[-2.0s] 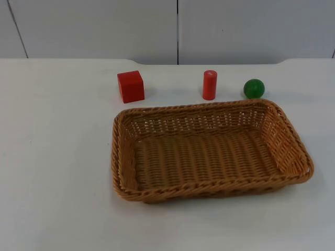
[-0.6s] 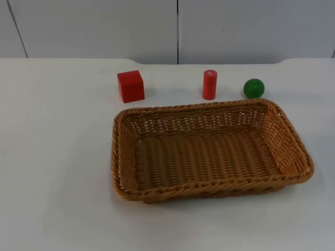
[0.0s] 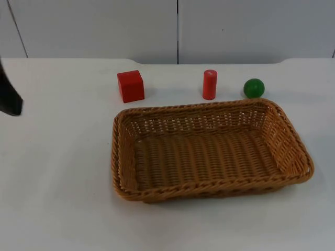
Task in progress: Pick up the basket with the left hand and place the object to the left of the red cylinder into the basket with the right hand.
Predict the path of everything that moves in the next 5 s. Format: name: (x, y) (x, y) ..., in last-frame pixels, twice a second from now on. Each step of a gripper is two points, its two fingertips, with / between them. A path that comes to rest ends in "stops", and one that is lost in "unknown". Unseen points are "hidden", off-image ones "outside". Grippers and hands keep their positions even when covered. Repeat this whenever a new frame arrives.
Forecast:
brown wicker basket: (209, 151) (209, 151) (209, 151) (214, 163) (195, 179) (176, 182) (157, 185) (138, 188) (137, 188) (135, 189) (134, 188)
red cube: (131, 86) (131, 86) (131, 86) (131, 86) (131, 86) (131, 86) (131, 86) (131, 86) (131, 86) (131, 86) (132, 77)
robot's left gripper: outside/(14, 111) (65, 128)/(114, 122) (114, 165)/(145, 160) (133, 165)/(138, 164) (102, 161)/(109, 160) (41, 207)/(47, 205) (40, 200)/(46, 197) (40, 199)/(46, 197) (40, 199)/(46, 197) (38, 199)/(44, 196) (38, 198)/(44, 196)
robot's right gripper: outside outside outside outside outside outside outside (201, 24)/(245, 13) (127, 68)/(164, 58) (122, 89)/(156, 80) (134, 92)/(159, 88)

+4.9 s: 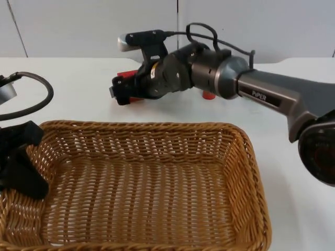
brown wicker basket: (134, 188) (134, 188) (134, 188) (134, 188) (134, 188) (134, 188) (134, 188) (134, 189) (131, 190) (140, 179) (169, 197)
red cube: (131, 86) (135, 41) (138, 5) hidden (210, 22) (201, 98) (192, 165) (187, 181) (187, 186) (192, 174) (218, 193)
robot's left gripper: (38, 198)/(44, 196) (38, 198)/(44, 196) (37, 198)/(44, 196) (37, 198)/(44, 196) (37, 198)/(44, 196) (37, 198)/(44, 196) (37, 198)/(44, 196) (37, 198)/(43, 195) (37, 197)/(43, 195) (41, 189)/(47, 187) (85, 209)/(91, 206)
robot's right gripper: (132, 90)/(162, 84) (142, 83)/(159, 77) outside outside (263, 26)/(289, 16) (247, 105)/(271, 85) (200, 153)/(220, 130) (192, 171)/(216, 143) outside outside outside

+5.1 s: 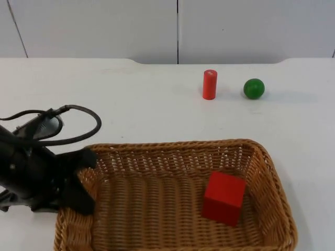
robot's left gripper: (87, 215)/(93, 212) (63, 217)/(107, 202) (14, 125)/(67, 117) outside/(19, 18) outside stops

